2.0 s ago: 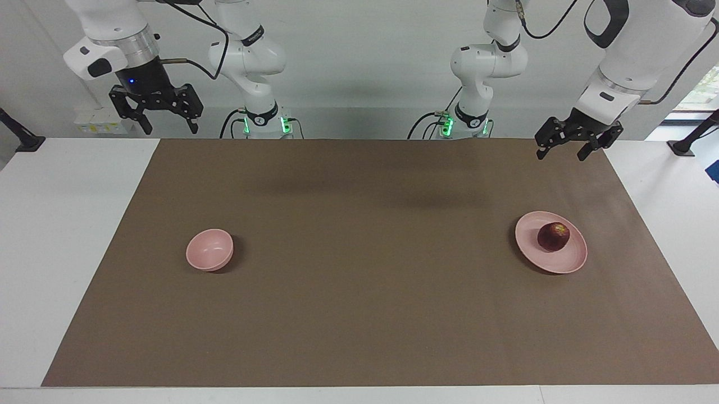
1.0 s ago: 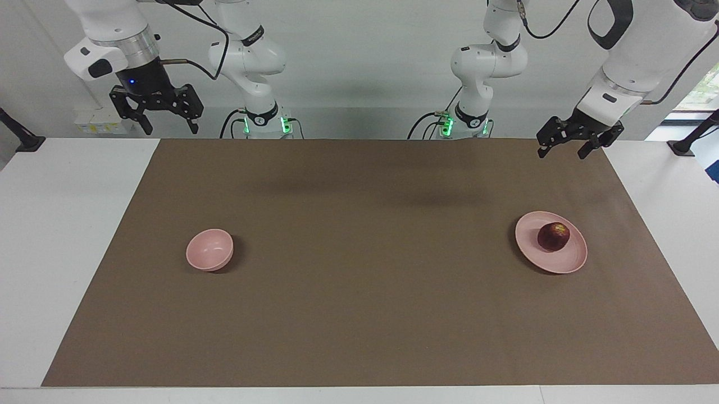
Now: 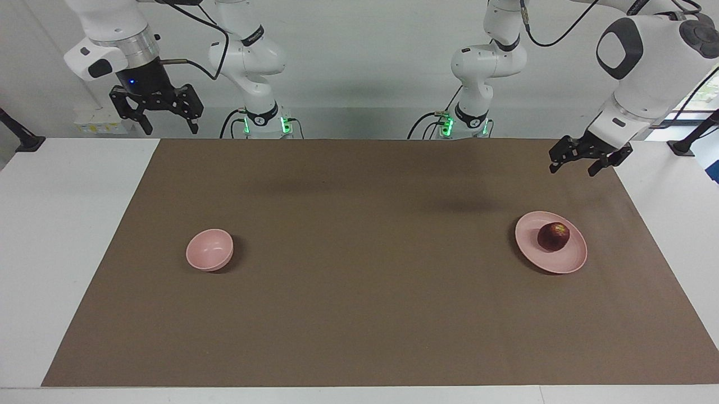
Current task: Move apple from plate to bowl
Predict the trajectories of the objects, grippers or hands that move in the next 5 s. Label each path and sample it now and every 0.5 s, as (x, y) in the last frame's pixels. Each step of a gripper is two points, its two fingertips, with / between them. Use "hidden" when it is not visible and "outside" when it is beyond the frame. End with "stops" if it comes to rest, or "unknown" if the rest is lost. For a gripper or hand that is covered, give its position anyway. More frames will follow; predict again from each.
red apple: (553, 236) (553, 236) (553, 236) (553, 236) (553, 236) (553, 236) (552, 236) (552, 232) (552, 223) (552, 214) (478, 186)
robot's left gripper: (554, 170)/(590, 172) (556, 192)/(590, 195) (545, 219)/(577, 221) (543, 231)/(574, 234) (538, 235)/(569, 237) (540, 236)/(565, 238) (539, 236)/(563, 239) (542, 237)/(568, 240) (547, 224)/(574, 228) (529, 209)/(555, 210) (465, 189)/(485, 186)
robot's right gripper: (151, 131)/(193, 130) (151, 131)/(193, 130) (151, 131)/(193, 130) (151, 131)/(193, 130) (151, 131)/(193, 130) (151, 131)/(193, 130) (151, 131)/(193, 130) (149, 130)/(192, 130) (179, 141)/(216, 135) (221, 155)/(251, 142) (245, 155)/(268, 135)

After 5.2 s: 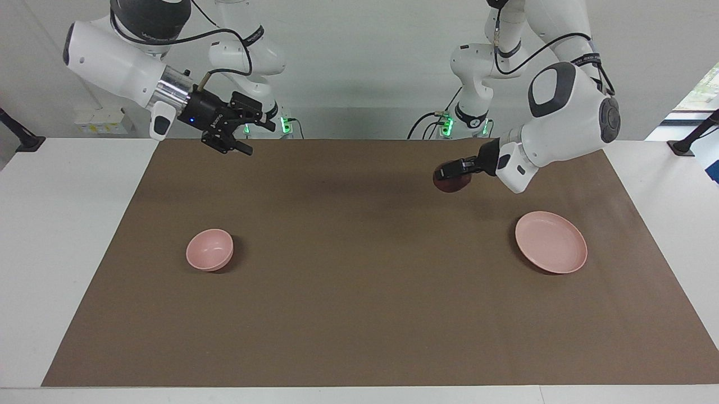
red apple: (452, 176) (413, 155) (386, 143) (357, 134) (330, 108) (312, 98) (292, 91) (286, 92) (281, 91) (281, 92) (270, 107)
robot's left gripper: (439, 176)/(458, 174) (393, 151)/(410, 148) (365, 143)/(378, 134) (340, 131)/(353, 121) (322, 112)/(333, 97) (293, 99)/(305, 81) (281, 97)/(292, 79) (274, 96)/(284, 78) (273, 97)/(283, 78) (273, 98)/(283, 78) (281, 113)/(293, 92)
robot's right gripper: (252, 151)/(273, 130) (270, 133)/(286, 108) (277, 117)/(286, 90) (279, 111)/(287, 83) (281, 110)/(287, 82) (285, 110)/(291, 82) (286, 111)/(292, 83) (287, 108)/(294, 80) (285, 107)/(293, 80) (286, 107)/(293, 85) (274, 118)/(284, 99)

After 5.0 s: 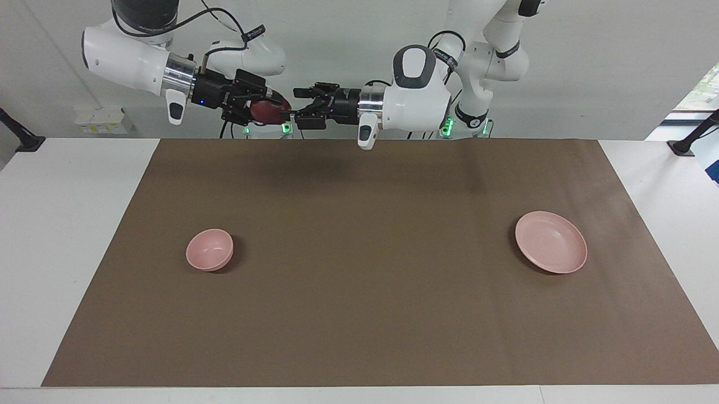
red apple: (270, 108) (239, 152) (218, 192) (208, 212) (208, 228) (209, 242) (209, 245) stops
robot's left gripper: (281, 114)/(294, 93) (295, 132)/(310, 116) (310, 150)/(331, 140) (345, 172)/(368, 164) (392, 196)/(417, 190) (427, 209)/(457, 207) (470, 208)/(503, 210) (484, 192)/(519, 195) (500, 183)/(535, 185) (527, 153)/(564, 157) (533, 146)/(571, 148)
robot's right gripper: (272, 120)/(282, 102) (237, 158)/(254, 149) (202, 201)/(227, 197) (185, 226)/(215, 223) (193, 242)/(222, 238) (193, 247)/(221, 243) (193, 248)/(221, 244) (195, 249)/(222, 246) (189, 249)/(223, 245) (184, 237)/(221, 234) (184, 197)/(222, 196)

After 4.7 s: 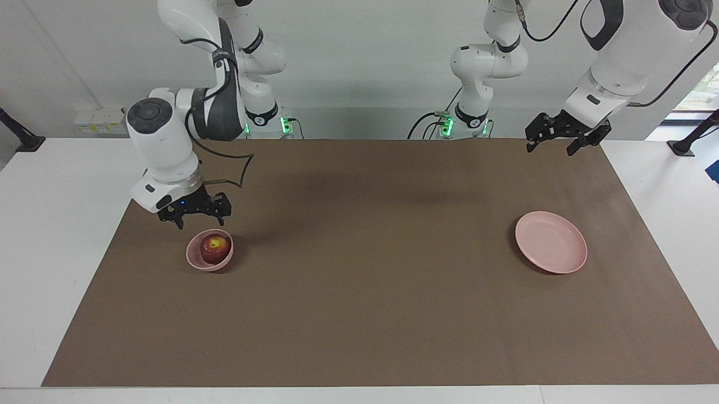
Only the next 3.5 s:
robot's left gripper: (531, 149)/(568, 152) (534, 144)/(572, 147) (534, 143)/(572, 146) (537, 143)/(575, 145) (539, 134)/(577, 137) stops
robot's right gripper: (182, 225)/(219, 222) (192, 190)/(230, 190) (201, 178)/(239, 179) (184, 142)/(224, 144) (171, 131)/(212, 133) (181, 132)/(222, 133) (177, 132)/(218, 132) (166, 127)/(209, 126)

